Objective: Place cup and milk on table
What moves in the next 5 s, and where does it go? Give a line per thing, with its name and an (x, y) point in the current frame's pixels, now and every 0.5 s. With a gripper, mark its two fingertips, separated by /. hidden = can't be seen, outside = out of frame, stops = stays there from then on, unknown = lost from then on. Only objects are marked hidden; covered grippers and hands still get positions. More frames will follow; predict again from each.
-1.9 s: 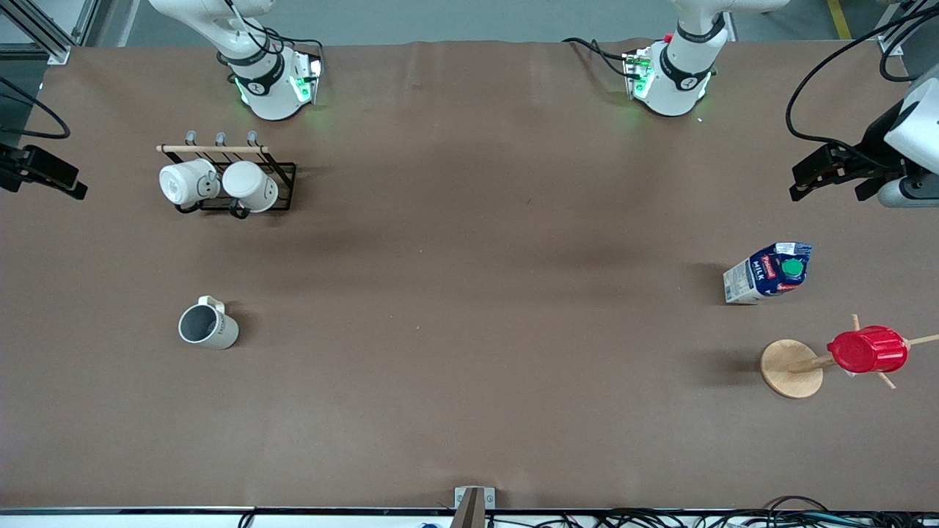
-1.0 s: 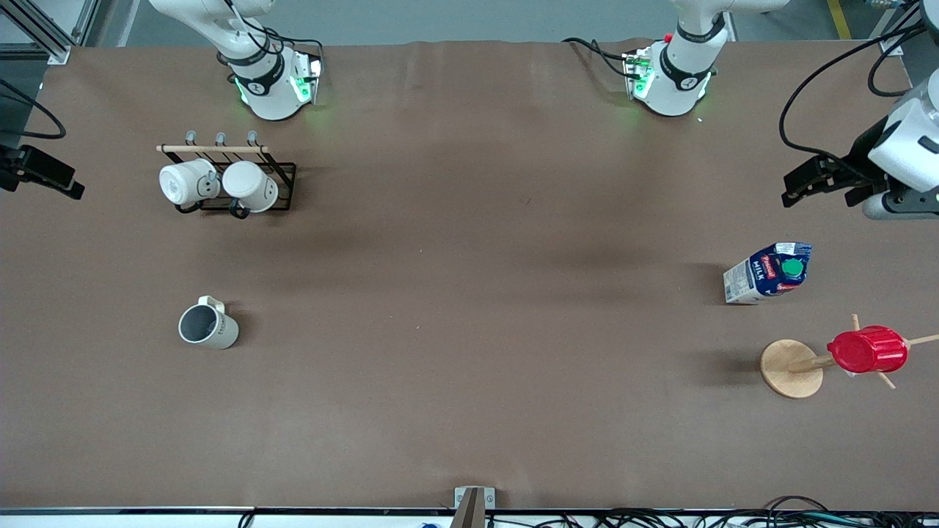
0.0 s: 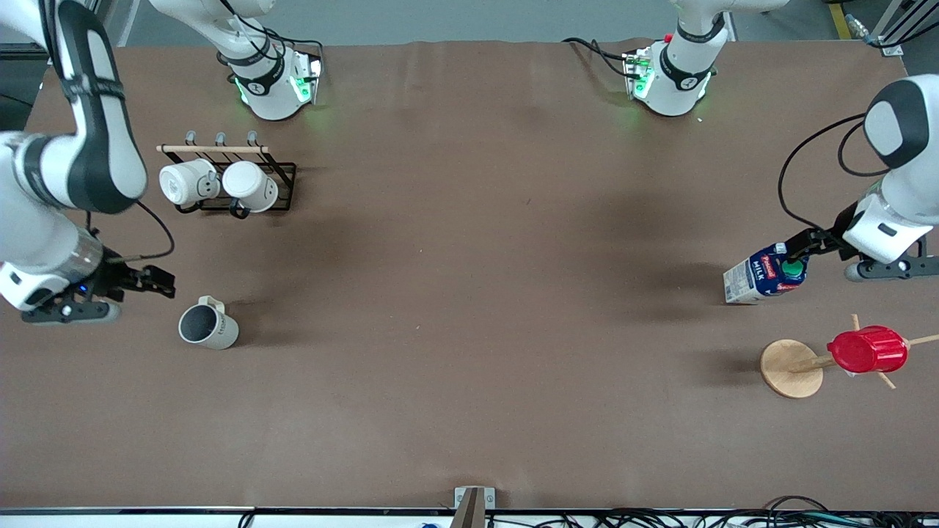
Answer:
grey mug: (208, 324) (208, 324) (208, 324) (209, 324) (233, 319) (331, 311) (391, 297) (452, 284) (480, 279) stops
blue and white milk carton: (766, 273) (766, 273) (766, 273) (766, 273) (767, 273) (770, 276) (722, 281) (674, 285) (617, 288) (562, 287) (540, 278)
robot's left gripper: (791, 260)/(840, 256) (774, 275)/(819, 271) (771, 275)/(814, 271) (770, 274)/(811, 269) (779, 275)/(798, 273) (790, 276)/(805, 275) (767, 283)/(783, 284) (697, 281)/(713, 283) (625, 282)/(640, 283) (570, 284)/(585, 284) (545, 274)/(560, 273)
robot's right gripper: (123, 297)/(171, 294) (148, 326)/(192, 318) (161, 334)/(200, 326) (184, 334)/(200, 330) (198, 327)/(200, 327) (310, 314)/(312, 314) (422, 285)/(424, 285) (450, 283)/(452, 283) (460, 277)/(473, 277) (405, 270)/(448, 277) (213, 246)/(262, 269)

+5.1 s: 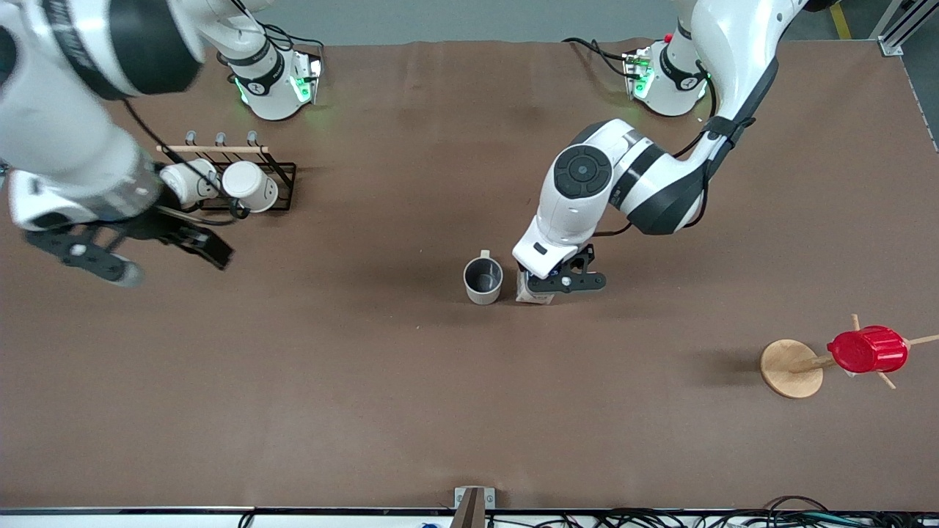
robot's left gripper: (542, 271)/(556, 271) (540, 273)/(554, 273) (528, 267)/(542, 267) (529, 267)/(543, 267) (529, 268)/(545, 268) (515, 271)/(560, 267) (550, 265)/(598, 256) (668, 248)/(722, 243) (750, 205)/(806, 205) (780, 203)/(838, 203) (789, 216)/(849, 218)
robot's right gripper: (172, 240)/(223, 263) (31, 204)/(95, 219) (23, 195)/(83, 206) (30, 195)/(90, 205) stops

